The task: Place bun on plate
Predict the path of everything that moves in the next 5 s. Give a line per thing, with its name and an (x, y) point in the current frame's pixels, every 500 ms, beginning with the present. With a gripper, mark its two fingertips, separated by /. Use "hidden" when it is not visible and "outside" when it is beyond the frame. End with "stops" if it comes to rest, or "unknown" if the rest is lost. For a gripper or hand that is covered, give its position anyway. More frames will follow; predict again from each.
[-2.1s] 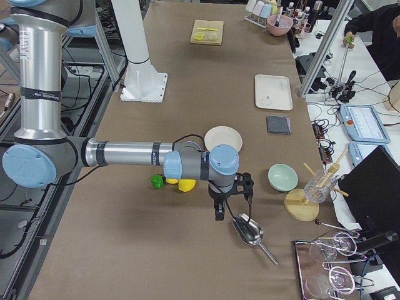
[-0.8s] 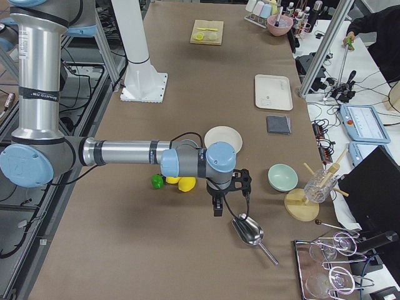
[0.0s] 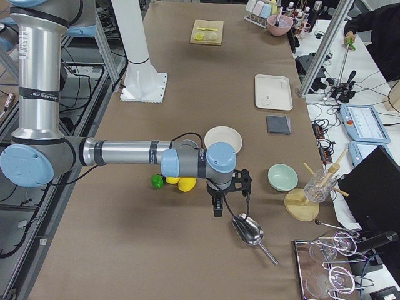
round cream plate: (223, 140) (223, 140) (223, 140) (223, 140) (223, 140) (223, 140) (223, 140) (223, 140) (224, 139) (225, 139) (225, 132)
robot's right gripper: (216, 190)/(217, 212) (216, 190)/(216, 213) (216, 190)/(216, 212) (214, 186)/(214, 208) (213, 175)/(214, 196) (212, 166)/(213, 185) (221, 155)/(223, 171) (224, 150)/(226, 163) (228, 154)/(229, 163) (228, 158)/(228, 161) (230, 149)/(230, 150)

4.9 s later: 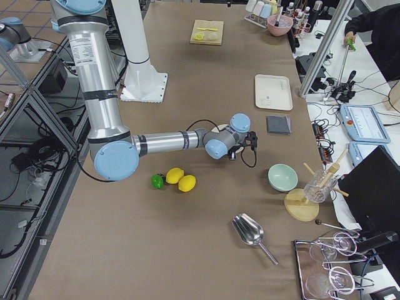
round cream plate: (225, 138) (227, 113) (223, 103) (218, 95) (214, 88) stops
small pale bun: (212, 36) (212, 36) (212, 36) (212, 36) (212, 36) (212, 36) (212, 36) (212, 36) (216, 40) (221, 45) (222, 55)
robot's left gripper: (228, 2)/(227, 7) (228, 2)/(227, 7) (229, 4)/(228, 8) (224, 14)/(225, 19) (217, 25)/(218, 30) (211, 31)/(212, 36) (209, 33)/(210, 38) (210, 36)/(210, 38) (213, 37)/(213, 38) (221, 42)/(222, 42) (219, 60)/(219, 61)
robot's right gripper: (229, 153)/(229, 154) (231, 126)/(231, 127) (222, 99)/(222, 100) (214, 95)/(214, 96) (213, 97)/(213, 98) (215, 94)/(214, 102) (216, 88)/(214, 101) (218, 86)/(216, 99) (224, 89)/(221, 103) (228, 105)/(225, 119) (228, 126)/(227, 142)

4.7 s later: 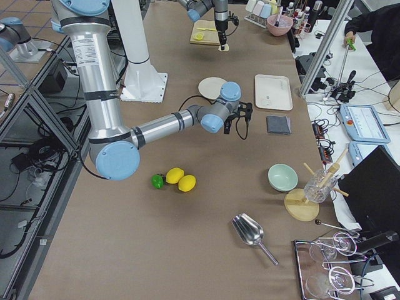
small pale bun: (224, 47) (220, 62) (215, 76) (213, 84) stops
robot's left gripper: (221, 49)/(221, 50) (217, 67)/(218, 68) (213, 80)/(214, 81) (210, 86)/(211, 87) (209, 88)/(210, 90) (209, 85)/(210, 91) (214, 77)/(215, 83) (229, 41)/(228, 47) (237, 9)/(233, 16) outside outside
robot's right gripper: (229, 115)/(227, 130) (227, 132)/(226, 149) (227, 135)/(227, 152) (227, 135)/(227, 152) (227, 135)/(227, 152) (228, 135)/(227, 152) (228, 134)/(227, 151) (228, 138)/(228, 155) (232, 157)/(235, 175) (232, 166)/(236, 186) (229, 171)/(232, 190)

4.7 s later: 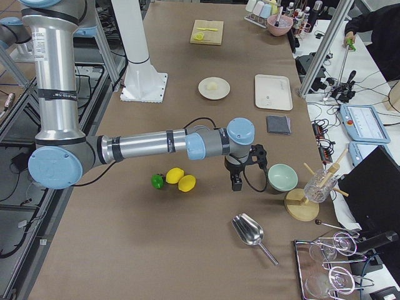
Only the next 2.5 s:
robot's left gripper: outside outside outside/(224, 0) outside/(218, 3) stops
robot's right gripper: (230, 168)/(234, 188) (226, 173)/(229, 193) (220, 177)/(223, 197) (217, 178)/(220, 198) (214, 178)/(216, 198) (213, 179)/(215, 199)

